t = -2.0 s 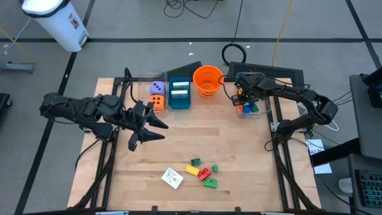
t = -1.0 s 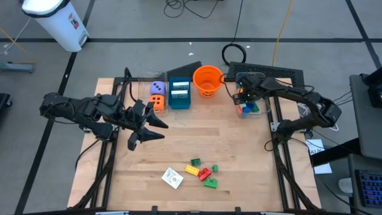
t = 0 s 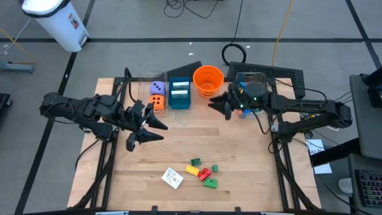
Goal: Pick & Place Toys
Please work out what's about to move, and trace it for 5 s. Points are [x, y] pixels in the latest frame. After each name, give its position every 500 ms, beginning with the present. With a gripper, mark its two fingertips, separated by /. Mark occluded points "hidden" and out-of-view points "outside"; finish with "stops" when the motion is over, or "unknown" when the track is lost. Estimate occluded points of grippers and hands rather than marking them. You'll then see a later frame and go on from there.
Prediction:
small green toy brick: [215, 168] [215, 168] [215, 168] [215, 168] hidden hidden hidden hidden hidden hidden [215, 145]
robot's right gripper: [208, 103]/[210, 99] [204, 142]/[204, 137] [211, 170]/[212, 165] [215, 174]/[217, 168] [222, 168]/[223, 162] [224, 153]/[227, 147] [231, 149]/[233, 144] [231, 151]/[233, 146] [232, 150]/[234, 147] [232, 150]/[233, 148] [220, 149]/[222, 146]

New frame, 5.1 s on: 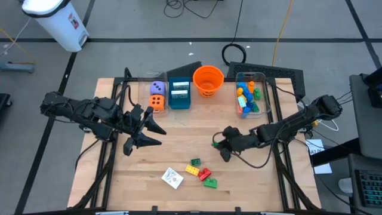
robot's right gripper: [216, 147]/[218, 145] [213, 142]/[214, 142] [219, 142]/[220, 142] [222, 143]/[224, 143] [222, 143]/[226, 143] [220, 141]/[223, 141] [220, 140]/[223, 139] [220, 140]/[221, 139] [222, 142]/[222, 142] stops

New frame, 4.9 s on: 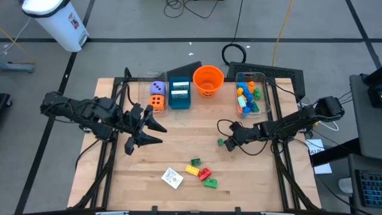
small green toy brick: [220, 142] [220, 142] [220, 142] [220, 142] hidden hidden hidden hidden hidden hidden [202, 100]
robot's left gripper: [168, 132]/[163, 142] [168, 132]/[163, 142] [168, 132]/[163, 142] [178, 130]/[176, 140] [185, 136]/[183, 145] [185, 134]/[184, 143] [185, 134]/[184, 144] [185, 134]/[184, 144] [185, 134]/[184, 143] [176, 111]/[176, 117] [184, 105]/[184, 105]
robot's right gripper: [223, 143]/[224, 142] [222, 142]/[223, 142] [221, 138]/[221, 138] [217, 143]/[217, 143] [218, 147]/[217, 141] [219, 148]/[219, 137] [220, 149]/[220, 139] [221, 146]/[221, 139] [220, 143]/[220, 138] [206, 121]/[208, 116] [201, 104]/[204, 97]

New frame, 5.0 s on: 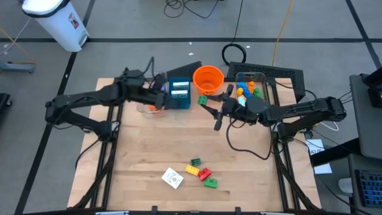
robot's left gripper: [184, 105]/[184, 105] [198, 103]/[197, 103] [202, 99]/[201, 98] [205, 100]/[203, 98] [204, 100]/[203, 98] [203, 99]/[202, 98] stops
robot's right gripper: [201, 104]/[204, 97] [202, 102]/[204, 95] [202, 101]/[204, 94] [201, 102]/[204, 95] [201, 102]/[204, 95] [201, 102]/[204, 95] [202, 102]/[205, 95] [207, 96]/[211, 85] [200, 105]/[203, 92] [198, 106]/[201, 93] [199, 102]/[203, 89]

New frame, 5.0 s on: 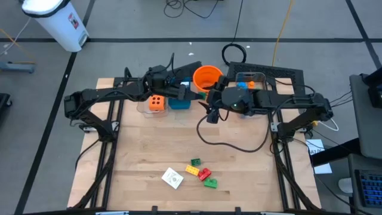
small green toy brick: [202, 96] [202, 96] [202, 96] [202, 96] [202, 96] [202, 96] [202, 95] [203, 94] [215, 82] [233, 77] [250, 90]
robot's left gripper: [202, 97]/[203, 97] [202, 97]/[203, 97] [202, 97]/[203, 97] [203, 97]/[203, 97] [203, 97]/[203, 97] [203, 97]/[203, 97] [203, 97]/[203, 97] [203, 95]/[204, 95] [202, 92]/[201, 92] [197, 87]/[195, 87] [176, 80]/[173, 84]
robot's right gripper: [199, 102]/[203, 89] [200, 102]/[204, 91] [201, 99]/[203, 93] [201, 99]/[203, 93] [201, 100]/[203, 92] [201, 100]/[204, 93] [202, 99]/[204, 93] [202, 98]/[204, 92] [212, 88]/[215, 81] [231, 81]/[235, 75] [242, 83]/[246, 78]

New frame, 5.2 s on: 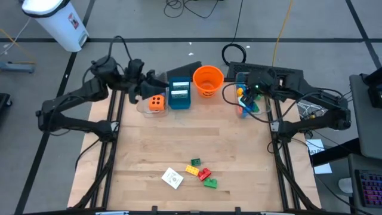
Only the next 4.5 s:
small green toy brick: [257, 96] hidden hidden hidden hidden hidden hidden [256, 106] stops
robot's left gripper: [170, 85]/[166, 89] [173, 101]/[169, 107] [180, 106]/[177, 112] [185, 111]/[182, 117] [186, 110]/[183, 116] [186, 110]/[183, 116] [186, 110]/[183, 116] [186, 109]/[182, 116] [175, 105]/[171, 113] [168, 122]/[164, 130]
robot's right gripper: [245, 87]/[250, 82] [252, 97]/[257, 93] [254, 98]/[258, 95] [253, 103]/[257, 100] [253, 105]/[258, 103] [254, 105]/[259, 103] [255, 105]/[260, 103] [246, 101]/[252, 99] [236, 92]/[239, 90] [218, 112]/[217, 107]

